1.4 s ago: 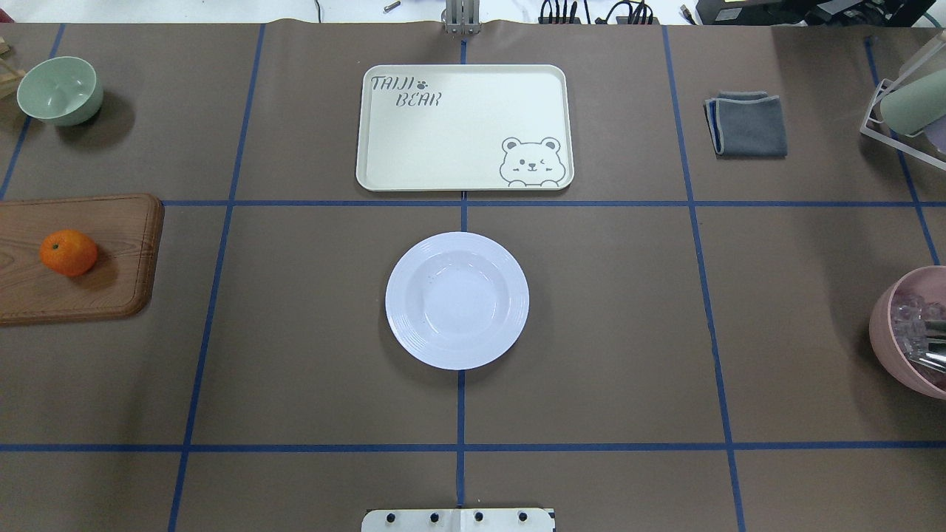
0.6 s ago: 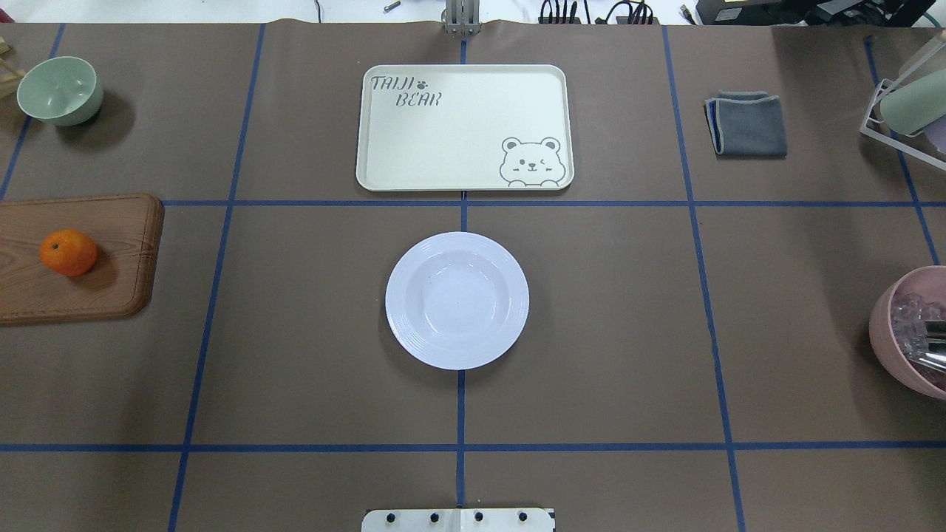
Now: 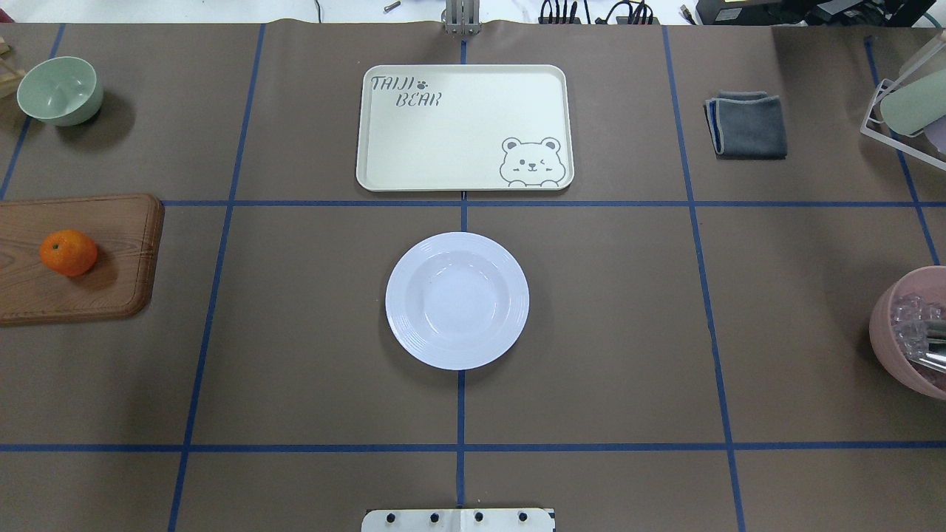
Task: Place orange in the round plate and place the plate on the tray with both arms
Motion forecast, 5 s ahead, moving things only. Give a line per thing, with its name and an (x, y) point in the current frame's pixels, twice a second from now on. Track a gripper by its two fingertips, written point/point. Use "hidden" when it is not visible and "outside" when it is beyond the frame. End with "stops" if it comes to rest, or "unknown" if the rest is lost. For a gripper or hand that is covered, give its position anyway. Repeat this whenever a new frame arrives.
orange: (68, 253) (68, 253) (68, 253) (68, 253) (68, 253) (69, 253) (69, 253) (86, 240) (161, 226) (332, 244) (408, 270)
robot's left gripper: outside outside outside outside/(29, 192) (25, 212)/(76, 225) (48, 236)/(96, 251) (50, 247)/(97, 263) (69, 245)/(105, 258) (139, 207)/(180, 213) (312, 238)/(359, 237) (415, 288)/(459, 284)
robot's right gripper: outside outside (813, 140)/(871, 139) (760, 164)/(817, 169) (750, 170)/(808, 173) (750, 171)/(807, 174) (749, 172)/(806, 174) (745, 173)/(803, 176) (737, 171)/(794, 178) (712, 163)/(765, 183) (693, 169)/(744, 191)

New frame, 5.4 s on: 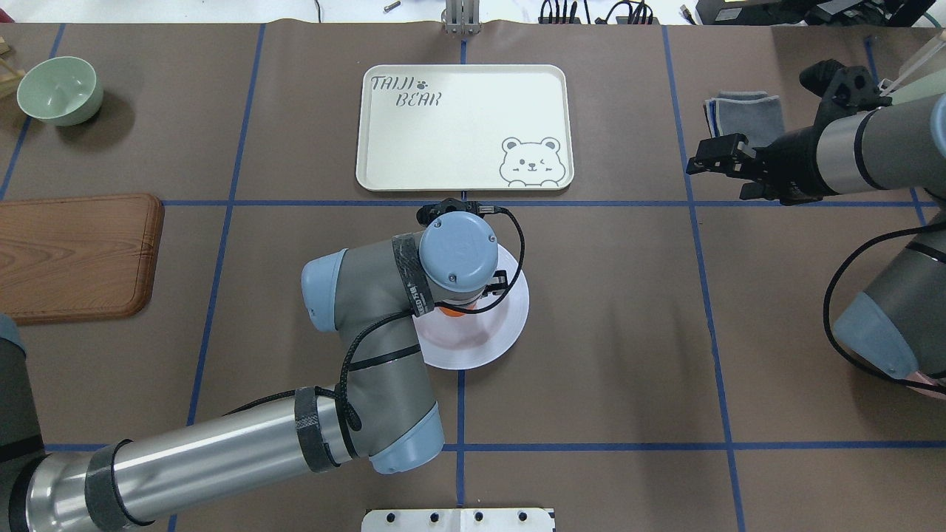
orange: (460, 294) (460, 294) (460, 294) (460, 294) (460, 294) (460, 294) (460, 294) (460, 294) (460, 294) (456, 292) (445, 256)
white round plate: (457, 300) (457, 300) (457, 300) (457, 300) (457, 300) (457, 300) (457, 300) (457, 300) (457, 300) (454, 298) (450, 269)
robot's left gripper: (436, 298)/(478, 295) (434, 293)/(490, 288) (338, 225)/(398, 228) (166, 145)/(226, 162) outside/(12, 143) outside outside outside outside outside outside
robot's right gripper: (690, 168)/(740, 191) (686, 171)/(736, 194) (654, 183)/(700, 211) (600, 218)/(636, 256) (558, 280)/(591, 319) (520, 325)/(550, 363) (496, 339)/(520, 371) (490, 344)/(509, 368) (482, 337)/(497, 356) (487, 320)/(492, 327) (488, 297)/(489, 300)

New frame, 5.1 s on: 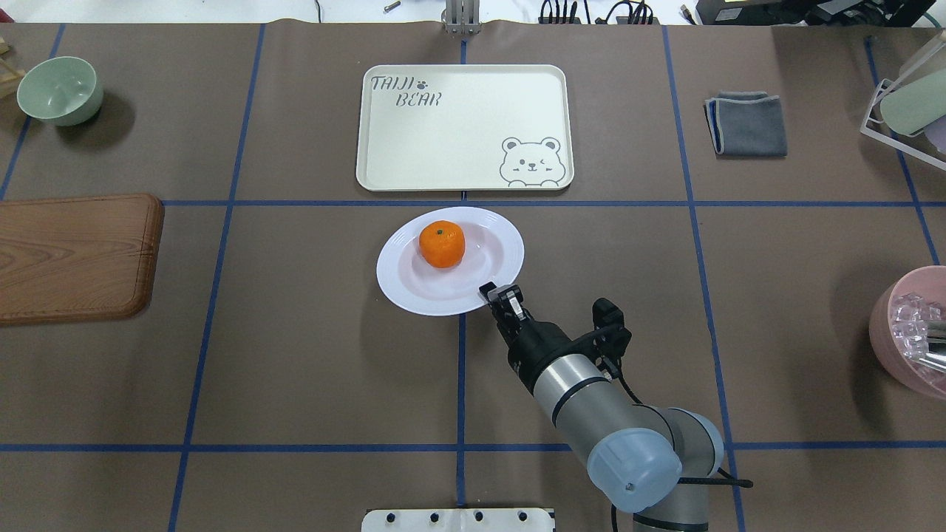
orange: (442, 244) (447, 185) (451, 127) (456, 78) (464, 87) stops
white round plate: (449, 260) (451, 200) (454, 139) (456, 89) (461, 99) stops
robot's right gripper: (486, 287)/(487, 289) (478, 218)/(479, 221) (474, 144)/(475, 146) (473, 116)/(474, 119) (472, 122)/(475, 139) (458, 151)/(491, 189) (526, 171)/(579, 183) (681, 138)/(742, 124) (902, 120)/outside outside outside

